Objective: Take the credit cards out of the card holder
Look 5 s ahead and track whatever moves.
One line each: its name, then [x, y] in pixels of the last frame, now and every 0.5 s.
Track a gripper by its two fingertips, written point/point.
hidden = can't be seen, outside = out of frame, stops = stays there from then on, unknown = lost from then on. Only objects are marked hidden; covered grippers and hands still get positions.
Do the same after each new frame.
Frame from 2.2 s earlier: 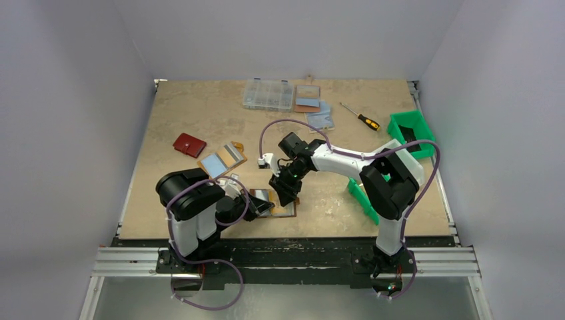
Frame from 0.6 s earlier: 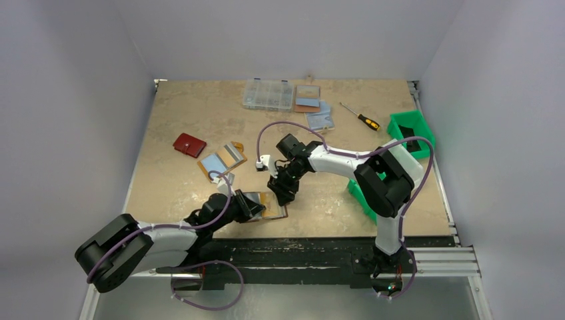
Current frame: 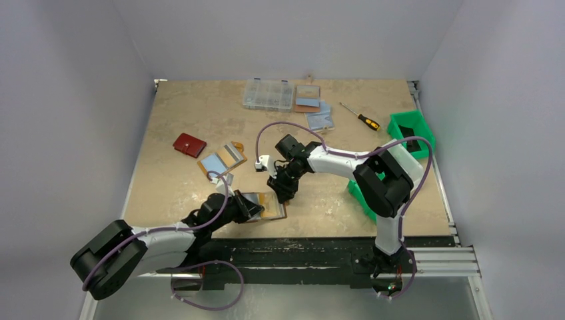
gold credit card: [264, 206] [262, 207] [262, 207] [261, 207] [258, 208] [254, 208] [251, 207] [252, 200] [258, 195] [264, 190] [270, 186]
left gripper: [264, 207]/[262, 210] [262, 209]/[260, 211] [261, 209]/[259, 211] [260, 209]/[258, 211] [256, 211]/[254, 213] [251, 213]/[249, 216] [249, 211]/[247, 214] [250, 204]/[248, 206] [255, 200]/[253, 202] [260, 196]/[258, 198] [266, 191]/[264, 194]
right gripper: [281, 203]/[284, 202] [281, 203]/[284, 202] [281, 203]/[284, 202] [281, 203]/[284, 202] [281, 203]/[284, 202] [281, 203]/[286, 202] [284, 201]/[294, 198] [285, 204]/[301, 196] [285, 200]/[304, 191] [284, 196]/[305, 186] [283, 191]/[305, 182]

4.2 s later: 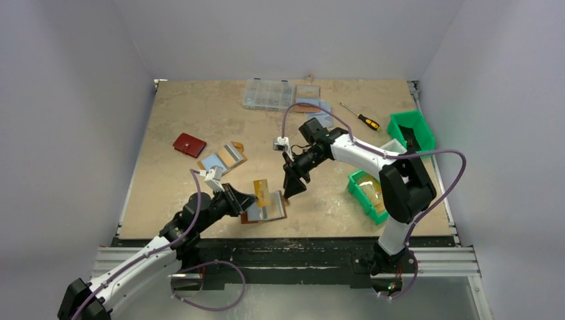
gold credit card: [261, 193] [267, 188] [273, 183] [276, 182] [287, 179] [310, 175] [334, 182] [358, 188] [374, 193] stops
left gripper: [257, 198]/[255, 201] [263, 193]/[261, 196] [268, 189]/[267, 191] [271, 187]/[269, 190] [270, 182]/[264, 192] [268, 176]/[256, 194] [271, 178]/[258, 196] [274, 181]/[260, 197] [275, 182]/[261, 198] [276, 184]/[260, 200] [279, 191]/[266, 204]
right gripper: [285, 198]/[305, 188] [284, 194]/[305, 184] [282, 189]/[305, 180] [282, 187]/[298, 181] [289, 183]/[293, 182] [312, 178]/[315, 178] [337, 183]/[340, 182] [361, 188]/[365, 187] [381, 184]/[386, 183] [367, 177]/[374, 165] [331, 189]/[333, 165]

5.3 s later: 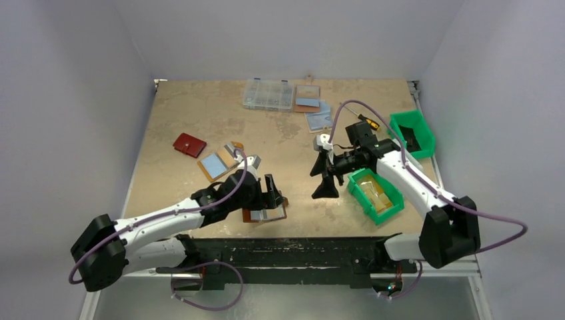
brown leather card holder: [264, 208] [264, 208] [264, 208] [263, 208] [263, 208] [262, 209] [262, 209] [276, 205] [280, 206] stops
left gripper: [282, 196]/[273, 208] [282, 199]/[276, 208] [281, 201]/[275, 209] [280, 202]/[273, 210] [278, 204]/[271, 212] [277, 206]/[269, 213] [276, 204]/[268, 214] [288, 202]/[274, 212] [292, 203]/[278, 212] stops
right gripper: [313, 197]/[311, 175] [310, 199]/[309, 178] [309, 199]/[309, 179] [309, 199]/[309, 180] [309, 199]/[309, 181] [309, 200]/[309, 182] [306, 203]/[306, 185] [297, 192]/[299, 187] [294, 194]/[294, 190] [292, 199]/[290, 195] [289, 199]/[286, 195]

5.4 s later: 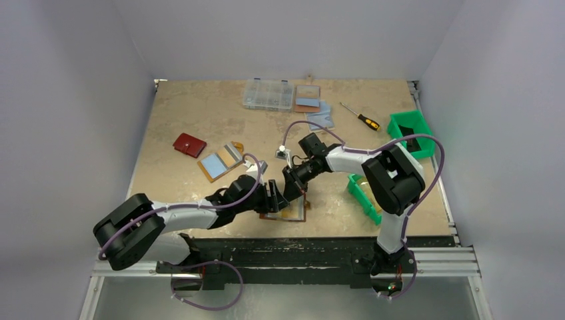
brown leather card holder: [283, 206] [283, 206] [283, 206] [280, 199] [279, 197] [279, 196] [280, 194] stops
gold credit card: [290, 208] [290, 208] [289, 208] [285, 200] [283, 198] [282, 197] [282, 195] stops
left gripper: [289, 203]/[276, 212] [281, 200]/[270, 210] [275, 200]/[270, 207] [273, 195]/[269, 200] [275, 193]/[271, 197] [277, 192]/[274, 196] [279, 191]/[276, 195] stops

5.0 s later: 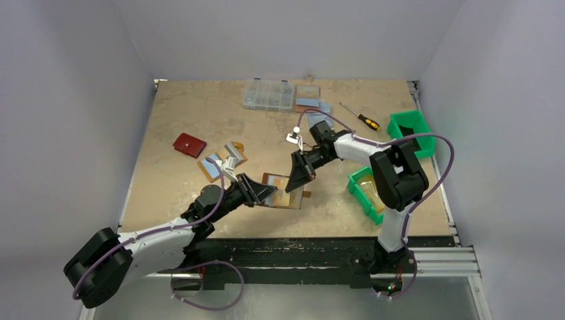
brown leather card holder: [282, 191] [280, 191] [275, 194] [266, 205] stops
gold credit card: [282, 192] [283, 192] [283, 195] [287, 197] [303, 184] [342, 169] [369, 170] [374, 182] [373, 189] stops
left gripper: [277, 187]/[274, 192] [274, 189]/[270, 192] [270, 191]/[267, 195] [262, 198]/[260, 202] [256, 203]/[254, 205] stops
right gripper: [287, 193]/[285, 190] [287, 193]/[285, 191] [288, 196]/[287, 193] [293, 196]/[290, 194] [310, 184]/[308, 182] [349, 171]/[346, 169] [375, 172]/[373, 170] [380, 183]/[378, 181] [380, 189]/[377, 187] stops

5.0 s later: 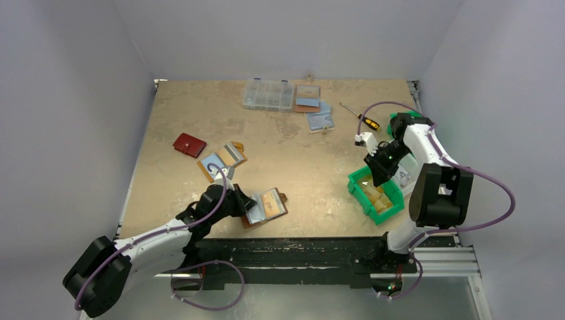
brown leather card holder: [264, 209] [274, 200] [284, 192] [291, 187] [282, 193] [275, 197] stops
left gripper: [256, 202]/[254, 205] [268, 194]/[266, 196] [280, 185]/[278, 188] [288, 179]/[285, 182] [272, 188]/[268, 192] [260, 193]/[256, 199] [259, 188]/[251, 198] [265, 180]/[252, 195] [268, 176]/[252, 194] [270, 174]/[251, 194] [273, 179]/[256, 197]
right gripper: [378, 187]/[374, 185] [364, 183]/[362, 179] [350, 180]/[350, 173] [335, 179]/[336, 171] [316, 193]/[314, 186] [301, 204]/[299, 198] [297, 207]/[294, 201] stops

